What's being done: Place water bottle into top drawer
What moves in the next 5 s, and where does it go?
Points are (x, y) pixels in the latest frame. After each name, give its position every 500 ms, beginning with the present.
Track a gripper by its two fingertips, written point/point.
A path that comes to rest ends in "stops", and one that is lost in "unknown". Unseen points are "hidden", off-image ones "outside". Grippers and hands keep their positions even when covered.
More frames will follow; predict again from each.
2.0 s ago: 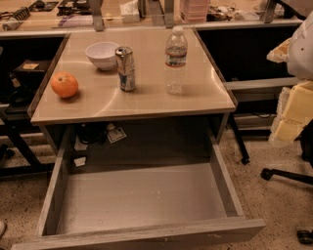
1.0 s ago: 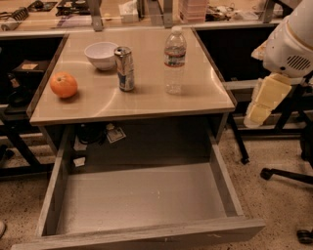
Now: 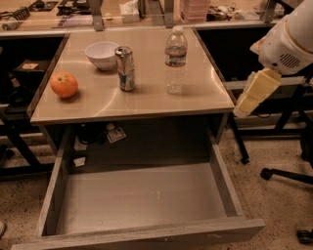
robot gripper: (238, 115)/(240, 104) (230, 103)/(231, 93) (223, 101)/(224, 92) (205, 94)/(206, 85) (197, 90)/(200, 81) (184, 90)/(188, 80) (169, 87)/(174, 77) (166, 84)/(170, 74) (167, 80)/(170, 72) (167, 76)/(170, 70) (168, 73)/(170, 67)

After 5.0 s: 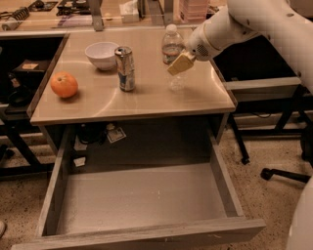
clear plastic water bottle: (174, 58) (185, 59) (191, 70) (194, 83) (193, 99) (193, 114) (194, 132) (189, 153) (184, 162) (177, 168) (171, 172)
robot gripper: (168, 73)/(170, 67) (178, 75)/(180, 69) (183, 87)/(185, 80) (185, 99)/(186, 92) (184, 115)/(185, 107) (182, 130)/(183, 122) (181, 147)/(183, 139) (177, 166)/(179, 158) (173, 174)/(175, 166) (165, 179)/(168, 171) (160, 181)/(162, 173)

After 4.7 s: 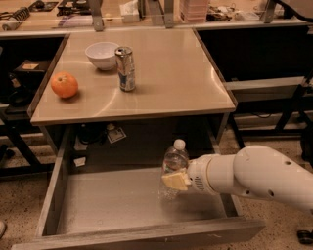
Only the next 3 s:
clear plastic water bottle: (174, 170) (170, 173) stops
robot gripper: (162, 180)/(165, 172) (159, 181)/(161, 173) (157, 182)/(160, 174) (156, 183)/(161, 175) (155, 184)/(162, 174) stops

